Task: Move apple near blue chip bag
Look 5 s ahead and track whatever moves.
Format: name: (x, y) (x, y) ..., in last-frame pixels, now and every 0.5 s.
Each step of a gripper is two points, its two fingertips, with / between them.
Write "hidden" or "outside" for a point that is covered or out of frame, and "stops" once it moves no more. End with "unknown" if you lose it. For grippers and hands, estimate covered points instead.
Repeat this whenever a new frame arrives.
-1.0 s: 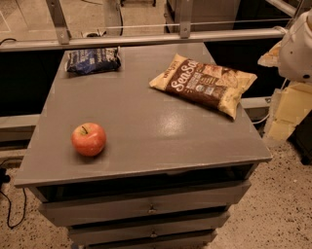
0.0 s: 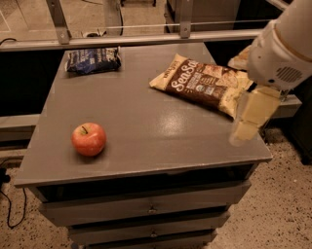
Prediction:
red apple: (89, 140) (89, 140) (89, 140) (89, 140) (89, 140) (88, 140) (88, 140) (92, 127) (122, 97) (121, 95) (120, 87)
robot gripper: (235, 143)/(229, 64) (186, 150)/(186, 74) (142, 163)/(148, 89) (113, 173)/(124, 100) (96, 173)/(111, 105) (83, 172)/(99, 113) (75, 159)/(88, 124) (81, 140)/(92, 112) (111, 109)/(121, 82) (110, 106)/(120, 81) (110, 97)/(120, 74)

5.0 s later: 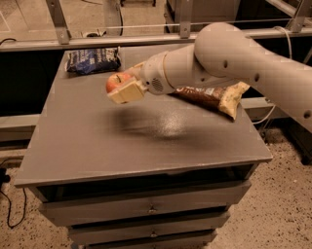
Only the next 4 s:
red apple: (120, 87) (116, 77) (116, 71) stops
robot gripper: (110, 97)/(120, 74) (106, 86)/(116, 65) (106, 79)/(117, 60) (107, 78)/(118, 60) (107, 78)/(119, 60) (106, 80)/(121, 59) (104, 83)/(127, 56) (108, 84)/(136, 52) (123, 81)/(151, 42)

